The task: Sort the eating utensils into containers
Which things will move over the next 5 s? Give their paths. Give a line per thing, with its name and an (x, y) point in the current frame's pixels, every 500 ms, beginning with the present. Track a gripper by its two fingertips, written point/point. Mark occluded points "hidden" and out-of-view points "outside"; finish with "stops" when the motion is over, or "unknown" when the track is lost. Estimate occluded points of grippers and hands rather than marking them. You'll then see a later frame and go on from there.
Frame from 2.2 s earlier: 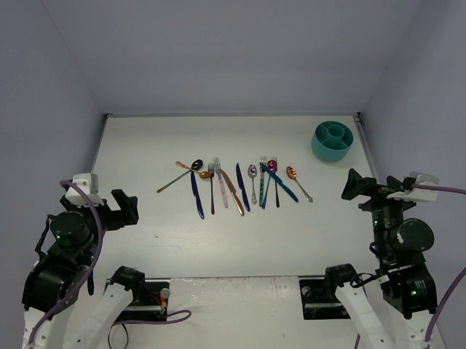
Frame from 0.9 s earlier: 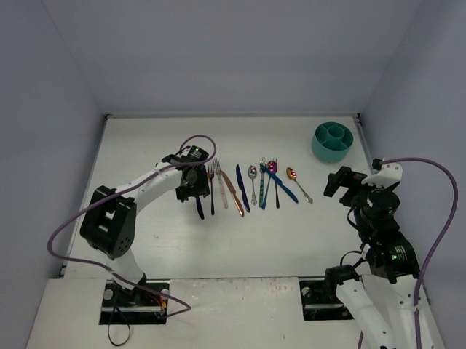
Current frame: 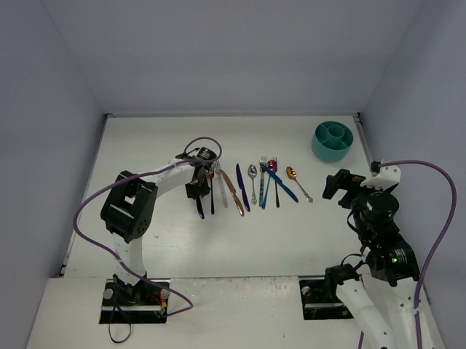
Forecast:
dark blue knife: (197, 196) (199, 197) (201, 199) (221, 191) (232, 186) (237, 182) (278, 157) (324, 128) (347, 113) (349, 111) (344, 115)
robot's left gripper: (197, 197)/(201, 196) (194, 207)/(195, 207) (199, 201)/(200, 202) (219, 194)/(221, 195) (230, 190)/(231, 191) (233, 189)/(234, 189) (219, 179)/(239, 189) (164, 156)/(187, 154) (158, 172)/(180, 172) stops
robot's right gripper: (328, 175)/(358, 181) (320, 172)/(349, 176) (286, 167)/(308, 168) (243, 169)/(261, 165) (232, 171)/(249, 168) (239, 168)/(239, 168) (253, 160)/(253, 160) (337, 114)/(337, 114) (357, 100)/(357, 100) (355, 98)/(355, 98) (347, 104)/(347, 104)

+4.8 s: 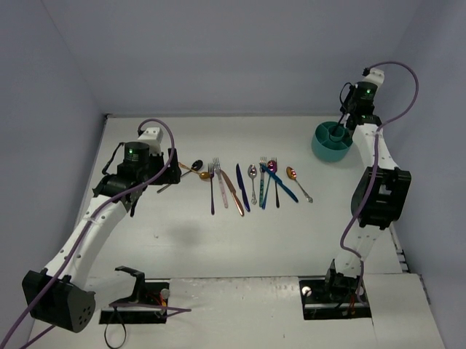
dark blue knife: (345, 113) (343, 118) (342, 119) (343, 121) (345, 126) stops
robot's right gripper: (349, 103)/(349, 103) (342, 111)/(342, 111) (341, 108)/(341, 108) (338, 110)/(342, 111) (336, 110)/(353, 117) (340, 126)/(362, 136) (285, 162)/(304, 163) (269, 182)/(281, 180) (283, 178)/(294, 177) (285, 187)/(294, 185) (283, 188)/(289, 186)

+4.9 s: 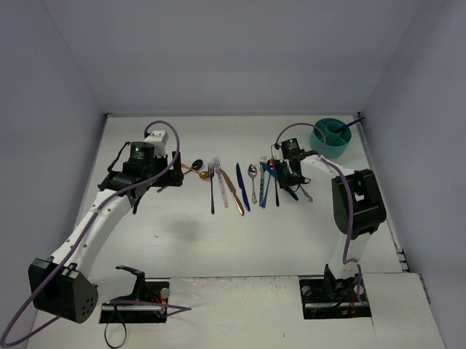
bright blue knife: (280, 182) (280, 182) (277, 181) (280, 165) (311, 118) (336, 90) (344, 93) (343, 99) (340, 106) (338, 110) (337, 114)
robot's right gripper: (284, 187)/(291, 186) (278, 187)/(285, 185) (277, 186)/(278, 185) (278, 172)/(279, 171) (318, 116)/(320, 116) (334, 99)/(336, 100) (343, 101)/(345, 101) (342, 107)/(343, 108) (338, 116)/(339, 117) (333, 121)/(335, 121) (331, 123)/(335, 125)

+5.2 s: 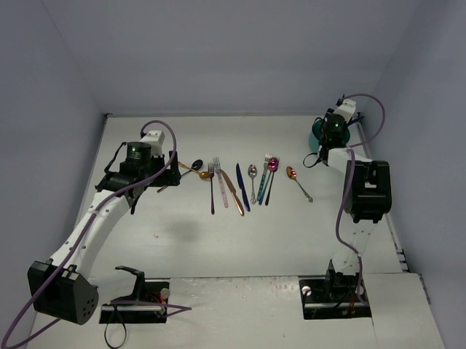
dark blue knife: (243, 188) (243, 188) (243, 188) (243, 188) (243, 188) (243, 188) (243, 188) (243, 188) (250, 172) (280, 129) (313, 112)
robot's right gripper: (330, 123)/(336, 126) (326, 111)/(341, 116) (281, 143)/(294, 144) (247, 180)/(257, 179) (243, 186)/(251, 184) (242, 190)/(249, 189) (242, 191)/(248, 189) (243, 189)/(244, 189) (245, 187)/(246, 187) (280, 131)/(281, 131) (332, 105)/(334, 105)

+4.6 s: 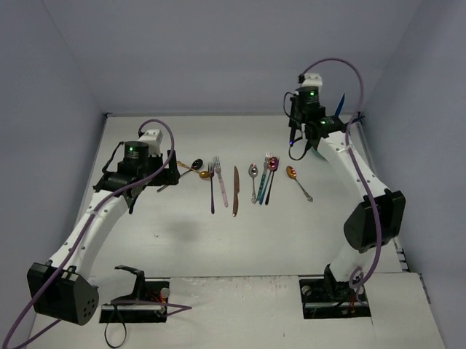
dark blue knife: (296, 116) (318, 111) (338, 104) (343, 101) (344, 104) (344, 111) (343, 119) stops
robot's right gripper: (294, 119)/(296, 119) (335, 103)/(336, 103) (338, 110)/(340, 111) (344, 108)/(345, 109) (343, 113)/(344, 114) (341, 121)/(343, 121) (340, 113)/(348, 116) (298, 106)/(312, 109) (242, 168)/(255, 167) (232, 193)/(243, 193) (232, 196)/(239, 196)

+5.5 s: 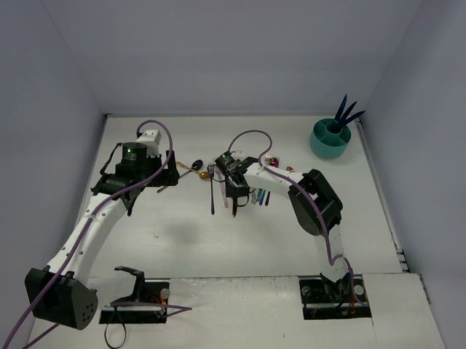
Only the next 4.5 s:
copper knife: (235, 192) (236, 172) (274, 135) (335, 94) (339, 98) (340, 99) (339, 103) (335, 111) (333, 115) (333, 116)
robot's right gripper: (233, 197)/(237, 196) (232, 189)/(233, 189) (276, 121)/(278, 121) (335, 103)/(336, 104) (339, 107)/(341, 107) (339, 107)/(340, 107) (338, 112)/(340, 112) (335, 122)/(337, 123) (329, 119)/(339, 122) (320, 118)/(336, 123)

